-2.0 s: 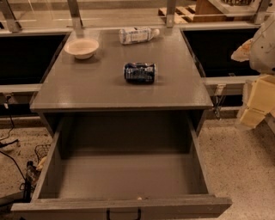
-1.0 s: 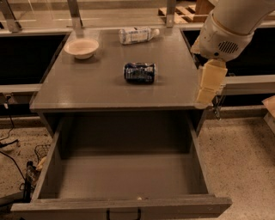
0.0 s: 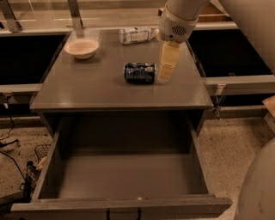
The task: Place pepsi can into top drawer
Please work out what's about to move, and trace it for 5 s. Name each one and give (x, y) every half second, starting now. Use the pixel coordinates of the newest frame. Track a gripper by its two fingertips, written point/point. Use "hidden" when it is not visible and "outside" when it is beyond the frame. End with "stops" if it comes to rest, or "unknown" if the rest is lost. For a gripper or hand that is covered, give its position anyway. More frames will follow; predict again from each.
robot gripper with yellow fingers: (162, 81)/(158, 40) (162, 81)/(157, 39) (155, 78)/(151, 39) (147, 78)/(144, 41) (142, 81)/(140, 47) (141, 81)/(140, 48) (142, 83)/(140, 52) (142, 85)/(141, 54) (140, 86)/(140, 57) (140, 87)/(140, 60) (139, 84)/(140, 64)

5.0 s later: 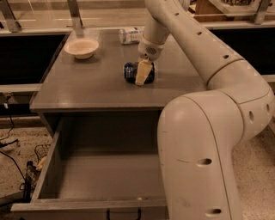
blue pepsi can: (140, 72) (140, 72) (140, 72) (147, 64) (165, 42) (171, 34) (174, 31) (183, 47) (194, 61) (194, 76) (192, 85)
robot gripper with yellow fingers: (139, 84)/(140, 64) (139, 83)/(140, 64) (140, 82)/(141, 65) (146, 75)/(147, 58) (163, 55)/(163, 34) (169, 49)/(168, 26) (171, 48)/(171, 24) (180, 64)/(180, 36) (191, 79)/(190, 48) (191, 94)/(190, 62) (190, 103)/(188, 71)

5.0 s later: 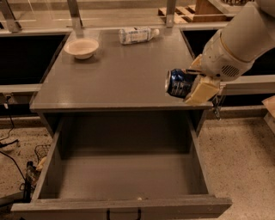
blue pepsi can: (192, 85) (182, 100) (173, 115) (169, 118) (164, 124) (162, 129) (162, 137) (161, 139) (158, 143) (153, 150) (152, 156)
robot gripper with yellow fingers: (190, 103)/(188, 71) (180, 118)/(179, 87) (171, 132)/(170, 104) (168, 135)/(167, 107) (162, 140)/(162, 113) (160, 145)/(160, 118) (161, 153)/(160, 127) (159, 154)/(159, 128) (157, 158)/(156, 133) (152, 165)/(152, 140) (151, 170)/(151, 147)

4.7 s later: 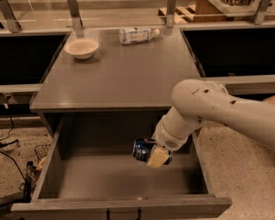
blue pepsi can: (152, 152) (151, 158) (151, 165) (151, 169) (152, 170) (151, 171) (148, 167) (147, 163) (146, 167) stops
robot gripper with yellow fingers: (151, 166)/(151, 142) (150, 172)/(151, 149) (150, 179)/(150, 155) (149, 183)/(150, 159) (150, 183)/(151, 160) (149, 184)/(151, 162) (146, 180)/(148, 158) (145, 176)/(147, 154) (144, 179)/(147, 157) stops

